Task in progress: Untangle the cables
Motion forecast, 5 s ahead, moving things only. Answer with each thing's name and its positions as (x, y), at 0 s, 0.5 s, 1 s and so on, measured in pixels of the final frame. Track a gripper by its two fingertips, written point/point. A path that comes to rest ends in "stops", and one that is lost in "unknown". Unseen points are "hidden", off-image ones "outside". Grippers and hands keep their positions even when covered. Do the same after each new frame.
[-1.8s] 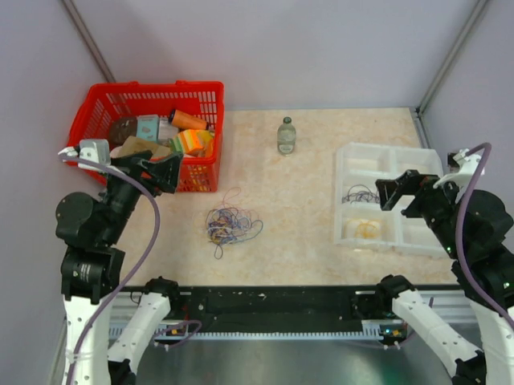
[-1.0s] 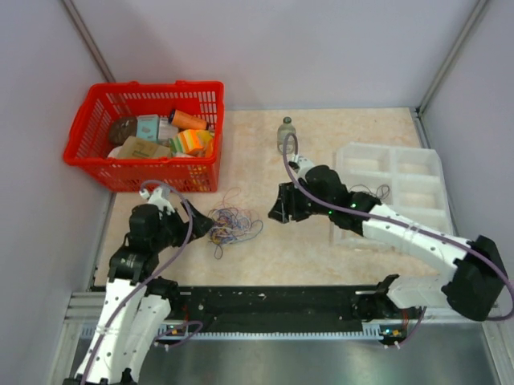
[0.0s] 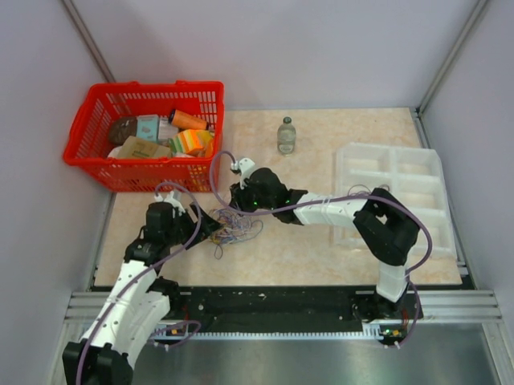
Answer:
thin red cable: (234, 213) (235, 213) (236, 213) (236, 215) (234, 219) (239, 220) (243, 221) (242, 223) (240, 225) (239, 225) (243, 221)
thin red cable: (234, 221) (234, 224) (234, 226) (234, 228) (232, 232) (235, 233) (236, 233) (235, 235) stops
blue cable: (236, 228) (237, 230) (237, 232) (237, 235) (236, 238) (238, 239) (237, 240) (235, 242) (235, 243) (235, 243) (236, 237)
tangle of multicoloured cables: (229, 227) (229, 228) (230, 229) (230, 232) (229, 235) (230, 235) (230, 235) (228, 237) (227, 238) stops
robot's left gripper: (207, 235)/(222, 225) (212, 236)/(230, 226) (215, 230)/(215, 230) (218, 230)/(219, 230) (220, 231)/(220, 231) (221, 227)/(221, 227) (212, 235)/(212, 235) (209, 236)/(217, 232) (206, 232)/(220, 226) (204, 239)/(220, 232) (205, 241)/(211, 238)
robot's right gripper: (230, 206)/(236, 201) (236, 207)/(236, 207) (255, 155)/(255, 155) (248, 211)/(267, 196) (241, 226)/(244, 223) (256, 208)/(256, 208) (353, 111)/(354, 111) (253, 221)/(269, 210) (247, 235)/(258, 230) (259, 225)/(259, 225) (293, 199)/(294, 199)

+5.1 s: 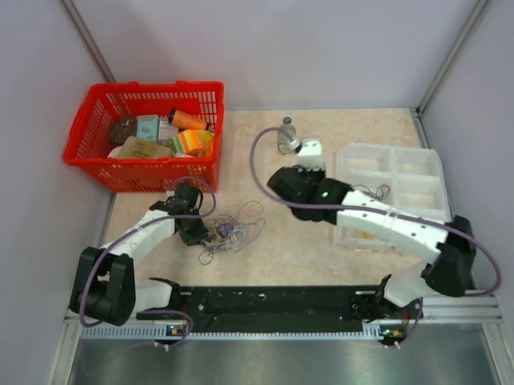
thin red cable: (245, 220) (294, 193) (334, 170) (378, 133) (391, 126) (424, 181) (420, 184) (418, 193) stops
thin red cable: (230, 232) (228, 228) (212, 223) (209, 221) (214, 219) (218, 217) stops
blue cable: (236, 234) (239, 220) (233, 210) (218, 229) (214, 239) (217, 237) (217, 237) (217, 237) (217, 237) (217, 237) (221, 239)
tangle of multicoloured cables: (223, 235) (218, 233) (199, 230) (200, 229) (208, 225) (213, 223) (213, 223) (213, 223) (213, 223) (213, 223) (218, 224)
robot's left gripper: (201, 242)/(206, 240) (190, 242)/(190, 242) (166, 242)/(166, 242) (163, 241)/(163, 241) (185, 231)/(185, 231) (193, 223)/(195, 222) (195, 223)/(196, 222) (195, 223)/(197, 222) (195, 225)/(198, 223) (196, 224)/(201, 221) (203, 225)/(203, 225)
robot's right gripper: (318, 177)/(318, 177) (421, 122)/(421, 122) (489, 87)/(490, 87) (495, 48)/(495, 48) (436, 74)/(436, 74) (509, 81)/(509, 81) (468, 149)/(469, 150) (448, 192)/(448, 192) (423, 195)/(423, 195) (406, 182)/(428, 192) (258, 194)/(273, 193)

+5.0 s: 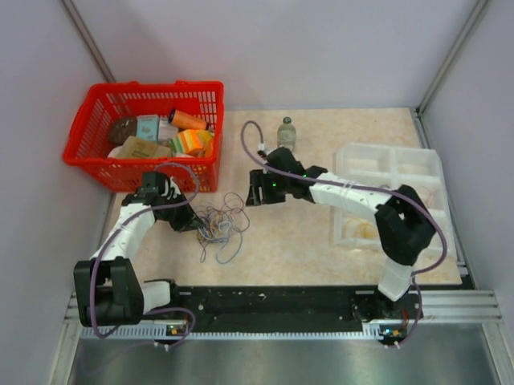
thin red cable: (222, 219) (222, 219) (222, 219) (232, 207) (279, 175) (473, 67) (429, 162) (391, 148) (445, 160) (420, 194) (434, 179)
blue cable: (222, 239) (222, 239) (222, 239) (225, 230) (226, 216) (217, 237) (219, 239) stops
robot's left gripper: (205, 226)/(205, 226) (206, 226)/(207, 226) (206, 227)/(208, 225) (199, 238)/(202, 235) (193, 237)/(194, 237) (184, 236)/(185, 236) (190, 232)/(191, 232) (192, 229)/(193, 228) stops
robot's right gripper: (248, 203)/(262, 201) (238, 212)/(246, 208) (240, 216)/(241, 215) (252, 200)/(252, 200) (364, 108)/(364, 109) outside (478, 53)/(478, 53) outside outside outside outside

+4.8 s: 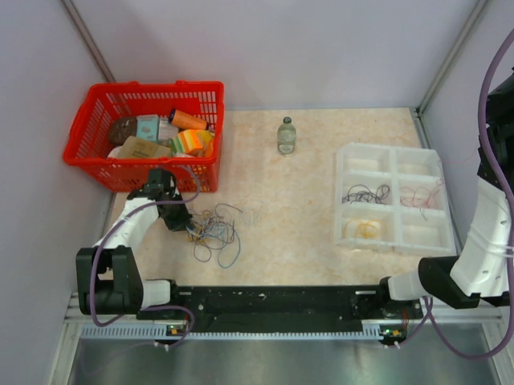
thin red cable: (438, 184) (426, 168) (426, 164) (446, 219) (432, 191) (431, 187) (426, 189) (418, 187) (418, 190) (417, 192) (417, 194)
robot's right gripper: outside outside outside outside outside outside outside (507, 150)/(507, 150) (442, 186)/(442, 186) (406, 204)/(411, 206) (396, 180)/(418, 187)

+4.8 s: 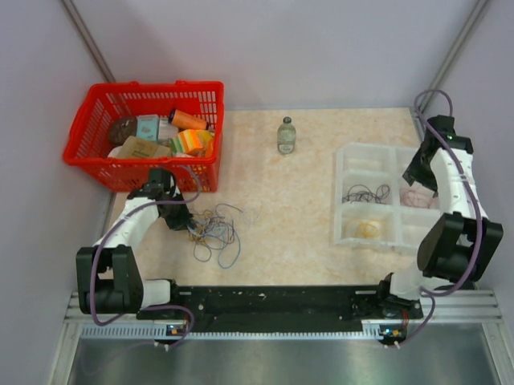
blue cable: (219, 241) (225, 242) (228, 242) (229, 242) (233, 239) (261, 214) (316, 171) (351, 165) (362, 146) (363, 148) (365, 149)
robot's left gripper: (194, 227)/(196, 226) (207, 230)/(208, 230) (211, 229)/(212, 228) (211, 229)/(212, 228) (211, 229)/(211, 229) (202, 238)/(203, 237) (196, 233)/(197, 233) (187, 231)/(198, 224) (194, 227)/(208, 219) (228, 216)/(245, 212) (225, 219)/(244, 216)
robot's right gripper: (414, 186)/(434, 196) (273, 202)/(288, 200) (241, 233)/(251, 229) (245, 240)/(251, 235) (248, 237)/(248, 237) (328, 165)/(328, 165) (461, 100)/(462, 100) (489, 60)/(489, 60) (502, 30)/(502, 30) (478, 35)/(479, 35) (489, 57)/(489, 57)

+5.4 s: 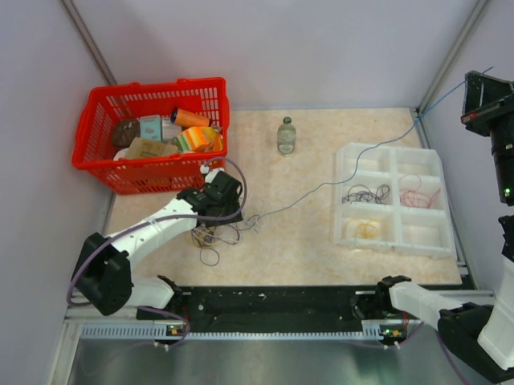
blue cable: (363, 154) (377, 164) (503, 289) (467, 222) (430, 170) hidden (447, 186) (455, 205) (447, 219) (439, 213) (427, 220)
robot's left gripper: (219, 222)/(237, 218) (202, 220)/(202, 220) (191, 216)/(191, 216) (208, 215)/(208, 215) (220, 213)/(220, 213) (224, 213)/(224, 213) (223, 214)/(223, 214) (224, 217)/(224, 217) (224, 217)/(224, 217) (223, 217)/(223, 217) (221, 219)/(221, 219)
robot's right gripper: (471, 70)/(472, 70) outside outside outside outside outside outside outside outside outside (506, 163)/(506, 164)

